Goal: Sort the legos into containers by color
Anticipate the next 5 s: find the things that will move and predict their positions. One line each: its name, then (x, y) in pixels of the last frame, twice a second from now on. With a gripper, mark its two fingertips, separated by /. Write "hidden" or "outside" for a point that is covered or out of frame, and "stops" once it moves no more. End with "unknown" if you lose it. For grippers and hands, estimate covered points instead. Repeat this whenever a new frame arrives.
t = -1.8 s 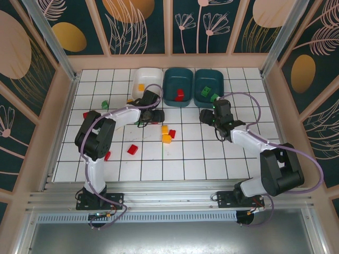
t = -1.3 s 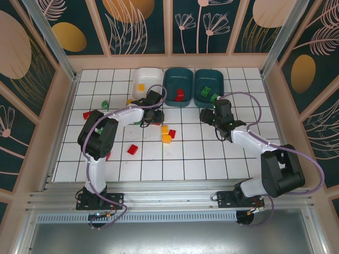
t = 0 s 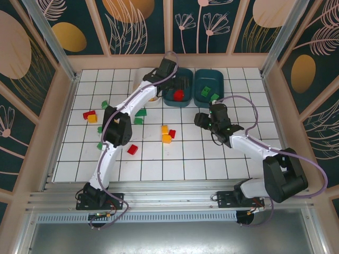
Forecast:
yellow lego brick: (166, 139) (166, 139) hidden hidden hidden hidden (147, 86) stops
robot's left gripper: (172, 84)/(184, 83) (160, 117)/(174, 117) (162, 137)/(177, 140) (165, 139)/(171, 140) (149, 94)/(156, 93) (144, 86)/(151, 85) (138, 88)/(153, 85) (125, 120)/(140, 114) (127, 119)/(142, 112) (123, 128)/(138, 121) (120, 129)/(135, 122)
robot's right gripper: (198, 117)/(208, 119) (198, 120)/(209, 122) (201, 122)/(212, 125) (202, 123)/(212, 126) (198, 124)/(208, 127) (190, 125)/(200, 127) (177, 127)/(188, 128) (172, 133)/(182, 133) (184, 132)/(195, 133) (181, 132)/(192, 132) (182, 126)/(187, 126)

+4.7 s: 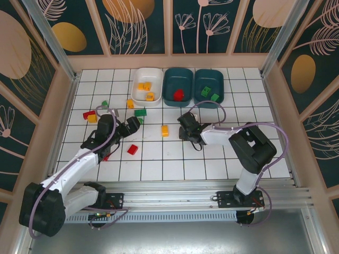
red lego brick: (132, 150) (132, 150) (132, 150) hidden hidden hidden hidden (184, 98) (183, 98) (182, 98) hidden
robot's left gripper: (122, 128)/(136, 121) (122, 133)/(136, 126) (125, 146)/(142, 141) (124, 150)/(140, 147) (132, 149)/(139, 148) (142, 135)/(147, 134) (176, 90)/(180, 90) (178, 91)/(188, 91) (150, 86)/(168, 85) (105, 132)/(121, 122) (104, 136)/(120, 125)
robot's right gripper: (183, 132)/(190, 133) (179, 109)/(185, 109) (172, 88)/(180, 88) (176, 93)/(186, 93) (186, 109)/(196, 110) (191, 108)/(201, 109) (200, 113)/(210, 115) (205, 115)/(216, 117) (180, 125)/(192, 124) (159, 131)/(169, 129) (161, 126)/(166, 125)

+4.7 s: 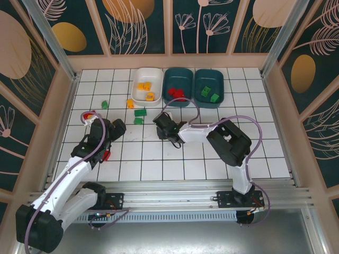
red lego brick: (105, 155) (105, 155) (105, 155) (105, 155) hidden (118, 155) (122, 158) (126, 161) (128, 161) (129, 161) hidden
robot's left gripper: (103, 134)/(119, 124) (107, 143)/(122, 132) (108, 146)/(122, 135) (104, 148)/(119, 136) (100, 152)/(115, 141) (114, 152)/(126, 142) (120, 151)/(131, 142) (124, 155)/(136, 148) (126, 161)/(137, 156) (127, 161)/(132, 159) (155, 115)/(159, 114)
robot's right gripper: (162, 131)/(167, 130) (157, 109)/(162, 108) (152, 94)/(158, 94) (150, 97)/(159, 96) (161, 110)/(171, 109) (172, 111)/(182, 110) (173, 111)/(184, 110) (174, 111)/(184, 110) (175, 113)/(186, 112) (177, 114)/(188, 113) (196, 110)/(206, 112)

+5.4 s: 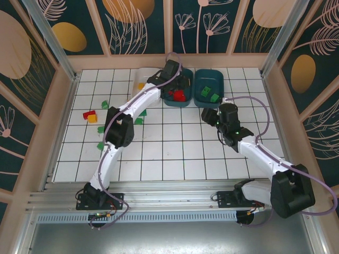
green lego brick: (140, 113) (140, 113) (140, 113) (140, 113) hidden hidden hidden hidden hidden (207, 96) (206, 96)
robot's left gripper: (181, 83)/(185, 83) (175, 86)/(183, 84) (148, 89)/(158, 85) (119, 112)/(133, 105) (133, 114)/(148, 111) (136, 113)/(144, 112) (142, 113)/(151, 113) (188, 90)/(197, 92) (202, 96)/(210, 96) (199, 89)/(214, 90) (117, 99)/(132, 90)
robot's right gripper: (206, 111)/(215, 114) (206, 114)/(215, 117) (188, 113)/(198, 114) (170, 116)/(183, 115) (187, 114)/(201, 115) (190, 115)/(204, 116) (197, 110)/(211, 113) (228, 105)/(241, 112) (231, 107)/(242, 115) (228, 107)/(240, 114) (166, 119)/(180, 118)

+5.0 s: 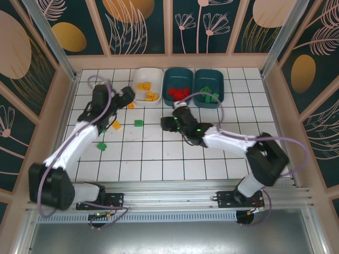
green lego brick: (139, 123) (139, 123) (139, 122) hidden hidden hidden hidden hidden hidden hidden (210, 93)
robot's left gripper: (116, 100)/(131, 91) (103, 130)/(116, 118) (105, 129)/(118, 118) (106, 128)/(118, 116) (102, 128)/(114, 116) (100, 135)/(112, 121) (98, 142)/(110, 127) (99, 146)/(109, 134) (100, 154)/(107, 144) (100, 154)/(104, 148) (102, 144)/(105, 141)
robot's right gripper: (165, 119)/(179, 118) (141, 133)/(152, 124) (137, 124)/(147, 117) (142, 119)/(147, 116) (145, 110)/(149, 108) (211, 85)/(216, 86) (210, 90)/(219, 92) (198, 91)/(209, 92) (197, 101)/(207, 103) (196, 103)/(206, 105) (197, 103)/(206, 105)

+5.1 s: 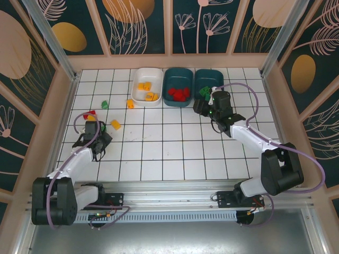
yellow lego brick: (115, 124) (115, 124) (115, 124) (115, 124) (115, 124) hidden hidden hidden hidden hidden (156, 83)
robot's left gripper: (103, 142)/(106, 138) (138, 112)/(142, 110) (196, 87)/(199, 86) (206, 92)/(210, 91) (199, 86)/(211, 85) (126, 108)/(138, 100) (112, 129)/(121, 121) (112, 128)/(119, 122) (115, 123)/(119, 120) (141, 86)/(145, 84) (143, 83)/(154, 79)
robot's right gripper: (196, 103)/(206, 105) (202, 106)/(211, 109) (225, 108)/(234, 113) (230, 109)/(238, 115) (225, 109)/(233, 114) (198, 114)/(207, 116) (192, 114)/(202, 116) (193, 114)/(202, 115) (193, 113)/(202, 115) (193, 114)/(203, 116) (195, 111)/(205, 113)

